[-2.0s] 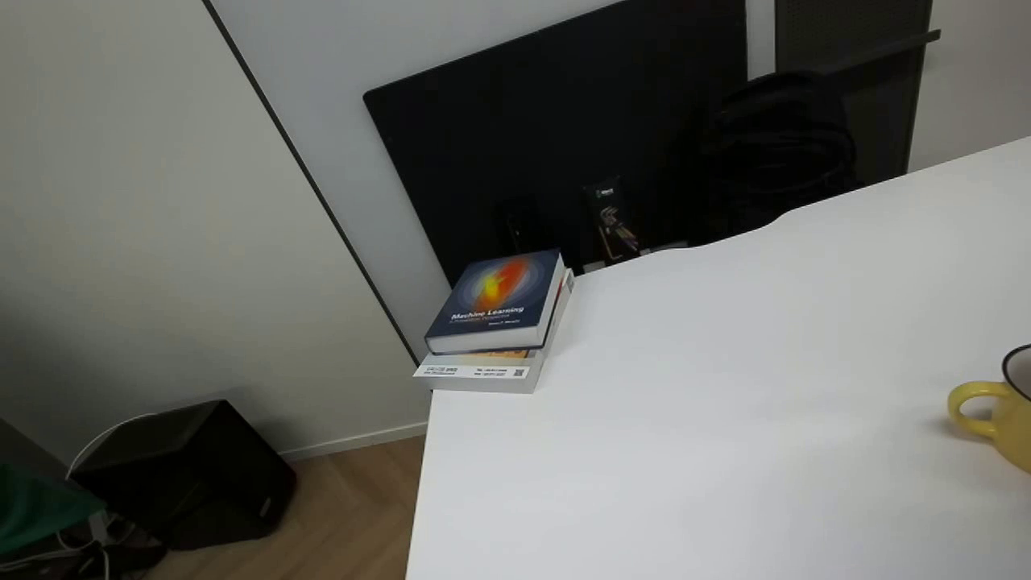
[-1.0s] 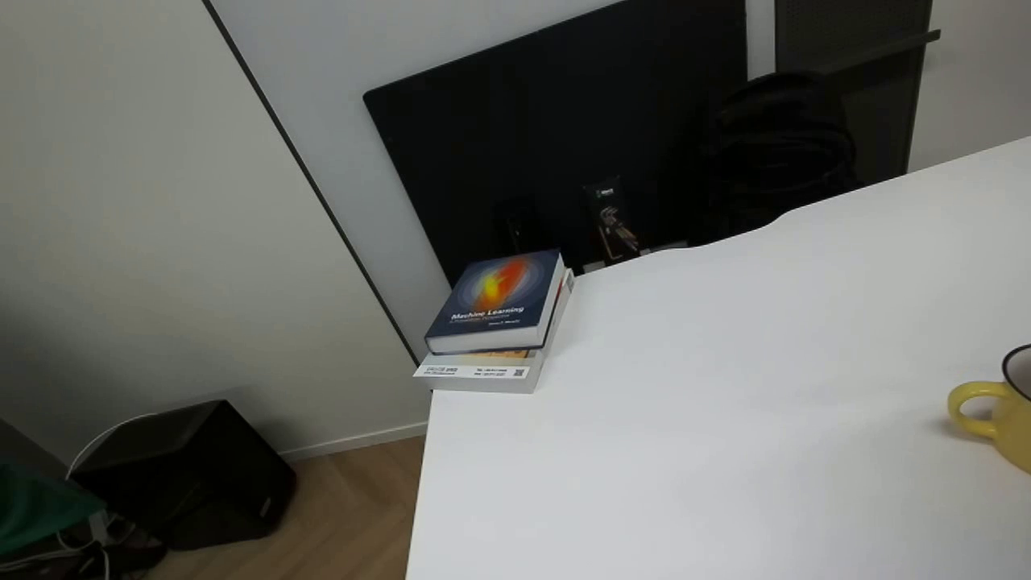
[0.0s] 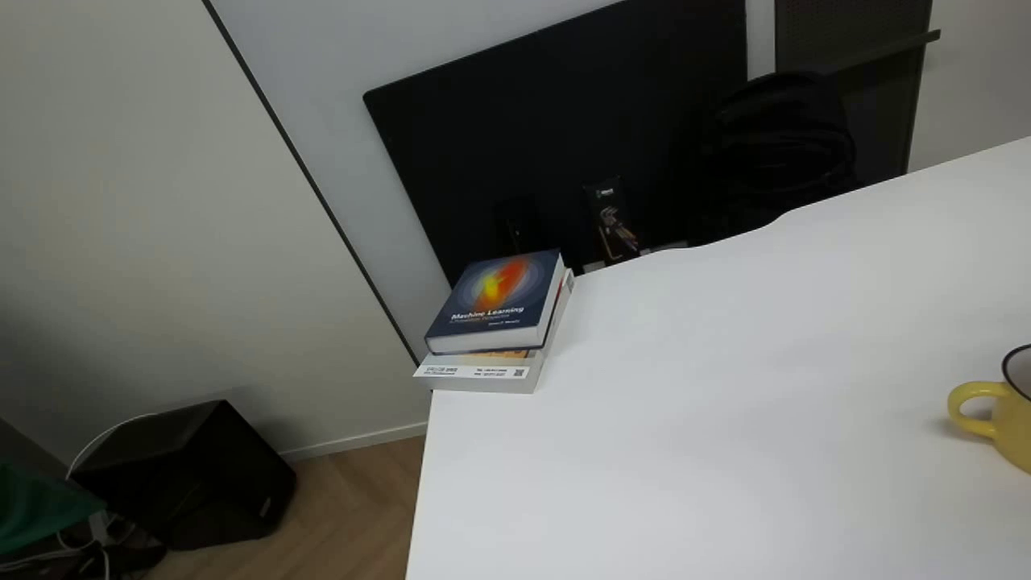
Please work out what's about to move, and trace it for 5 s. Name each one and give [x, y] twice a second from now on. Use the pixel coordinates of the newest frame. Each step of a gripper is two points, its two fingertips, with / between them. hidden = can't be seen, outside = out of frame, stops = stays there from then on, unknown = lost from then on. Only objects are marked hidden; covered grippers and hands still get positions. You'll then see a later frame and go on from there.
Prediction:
yellow mug: [1004, 409] [1004, 409] [1004, 409] [1004, 409] [1004, 409] [1005, 411] [1006, 414] [1008, 417] [1017, 431] stops
grey marker with purple cap: hidden hidden hidden [1020, 177] [1000, 236] hidden hidden hidden hidden hidden hidden
robot gripper: outside outside outside [991, 174]/[1016, 156] [949, 207]/[976, 191] outside outside outside outside outside outside

